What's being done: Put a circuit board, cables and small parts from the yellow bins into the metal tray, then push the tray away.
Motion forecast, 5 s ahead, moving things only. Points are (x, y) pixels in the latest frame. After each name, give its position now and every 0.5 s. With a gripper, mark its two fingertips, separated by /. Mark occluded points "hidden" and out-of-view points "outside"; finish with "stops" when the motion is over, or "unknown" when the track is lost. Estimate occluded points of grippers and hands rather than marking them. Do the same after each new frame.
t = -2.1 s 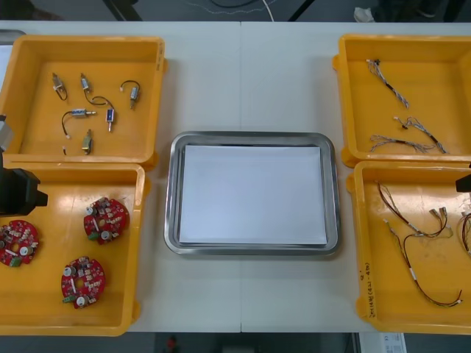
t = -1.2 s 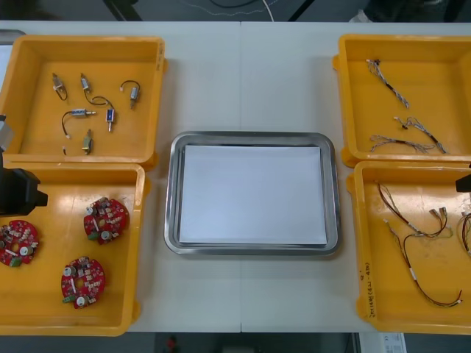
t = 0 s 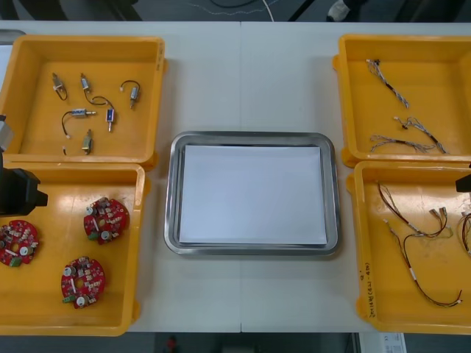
robot's left gripper: (43, 202)/(14, 204) (43, 202)/(14, 204) (43, 202)/(14, 204) (43, 202)/(14, 204) (43, 202)/(14, 204) (44, 203)/(15, 205) (45, 207)/(17, 210) (43, 216)/(17, 213) (36, 238)/(10, 236) (36, 246)/(10, 247) (50, 248)/(26, 249)
robot's right gripper: (457, 188)/outside (457, 188)/outside (457, 188)/outside (457, 188)/outside (457, 188)/outside (470, 202)/outside outside outside (470, 259)/outside (464, 265)/outside (457, 265)/outside

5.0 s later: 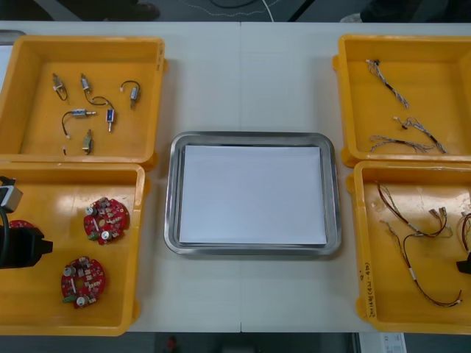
round red circuit board: (17, 243) (17, 243) (17, 243) (13, 244) (9, 246) (52, 219) (95, 191) (146, 178) (187, 192) (203, 206) (205, 211)
red, black and yellow cable: (467, 235) (467, 235) (468, 238) hidden hidden hidden hidden (459, 180) (458, 183) (458, 184) (456, 188)
robot's left gripper: (50, 248)/(26, 249) (38, 247)/(14, 247) (40, 255)/(17, 251) (33, 255)/(26, 254) (22, 261)/(15, 259) (12, 233)/(4, 231) (88, 200)/(81, 197) (158, 202)/(152, 196) (199, 216)/(194, 210) (212, 226)/(207, 220) (220, 235)/(204, 218)
robot's right gripper: (457, 265)/outside (455, 259)/outside (463, 258)/(464, 258) outside outside outside outside outside outside outside (470, 204)/outside

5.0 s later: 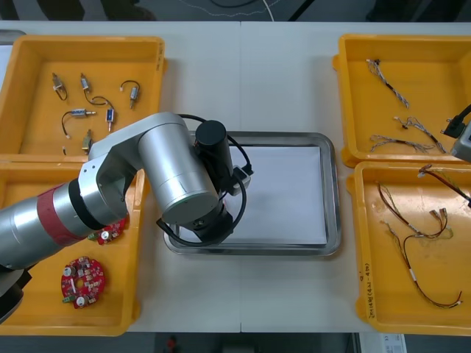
red, black and yellow cable: (456, 188) (454, 188) (442, 191) (374, 188) (324, 196) (306, 203) (291, 208) stops
robot's left gripper: (220, 235)/(204, 218) (221, 224)/(203, 209) (191, 170)/(168, 159) (137, 138)/(111, 134) (90, 121)/(65, 124) (84, 103)/(60, 108) (78, 86)/(56, 93) (68, 76)/(47, 84) (61, 77)/(40, 83) (71, 82)/(52, 89) (75, 81)/(56, 87)
robot's right gripper: (470, 204)/outside (470, 204)/outside (449, 198)/(449, 197) (380, 189)/(380, 188) (320, 193)/(320, 192) (286, 204)/(286, 203) (283, 216)/(283, 215) (283, 224)/(284, 209) (291, 226)/(291, 202) (300, 191)/(304, 163) (347, 159)/(357, 132)

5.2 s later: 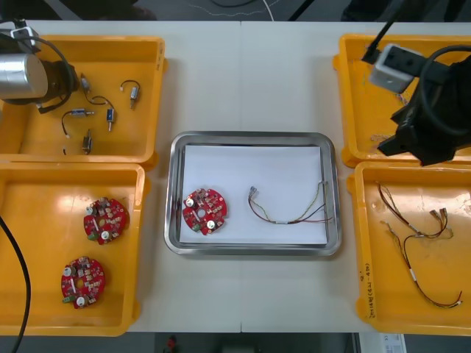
small metal solenoid: (59, 86) (59, 86) (59, 82) (62, 76) (67, 76) (87, 88) (128, 118) (169, 148) (195, 166) stops
robot's left gripper: (75, 82)/(56, 87) (72, 84)/(58, 89) (70, 90)/(64, 91) (61, 83)/(55, 85) (58, 84)/(50, 84) (115, 96)/(107, 96) (186, 131)/(178, 131) (202, 156)/(195, 155) (202, 165)/(196, 164) (212, 167)/(189, 164) (214, 161)/(190, 159)
robot's right gripper: (382, 149)/(395, 124) (434, 121)/(455, 104) (458, 127)/outside (469, 108)/outside (459, 109)/outside (455, 113)/outside (442, 124)/(463, 116) (432, 141)/(451, 133) (431, 149)/(449, 141) stops

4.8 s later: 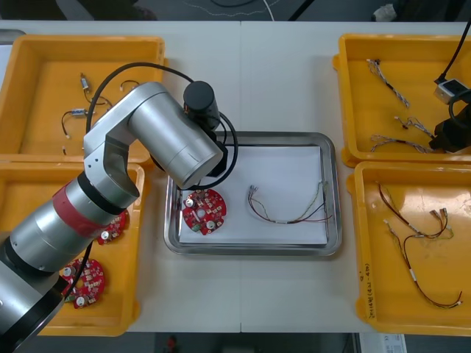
grey cable bundle: (423, 133) (423, 133) (425, 133) (428, 130) (443, 99) (427, 76) (375, 88) (330, 134) (300, 151) (289, 157) (288, 161)
robot's left gripper: (213, 165)/(190, 163) (202, 145)/(177, 146) (138, 118)/(113, 115) (114, 111)/(91, 109) (102, 110)/(83, 102) (97, 112)/(78, 103) (90, 114)/(72, 105) (88, 115)/(69, 106) (90, 119)/(72, 111) (87, 116)/(80, 113) (87, 116)/(81, 113)
robot's right gripper: (431, 147)/(449, 139) (431, 149)/(449, 141) (438, 146)/(441, 145) (439, 143)/(439, 142) (457, 108)/(458, 108) (441, 81)/(441, 81) (398, 84)/(398, 83) (329, 131)/(329, 131) (299, 149)/(299, 149) (293, 156)/(293, 156) (296, 158)/(296, 154)

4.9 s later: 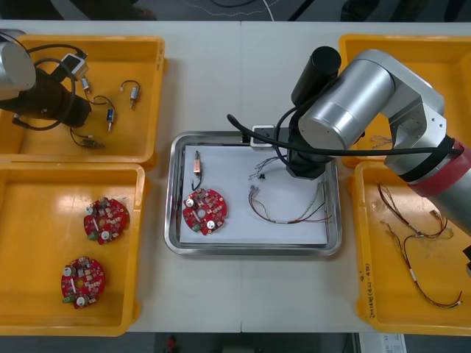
small blue-labelled solenoid: (80, 117) (64, 113) (60, 103) (88, 107) (132, 126) (178, 147) (209, 159) (218, 166) (220, 174) stops
robot's left gripper: (87, 116)/(81, 113) (75, 116)/(69, 113) (62, 106)/(55, 103) (74, 109)/(66, 106) (131, 125)/(122, 123) (181, 152)/(173, 149) (215, 158)/(207, 156) (219, 174)/(212, 173) (226, 172)/(216, 170) (232, 173)/(210, 169) (210, 155)/(185, 152)
robot's right gripper: (294, 157)/(294, 157) (301, 166)/(302, 144) (313, 170)/(314, 146) (319, 127)/(328, 100) (379, 137)/(397, 117) (436, 169)/(459, 155) (452, 205)/outside (452, 214)/outside (452, 214)/outside (452, 214)/outside (420, 204)/(446, 200)

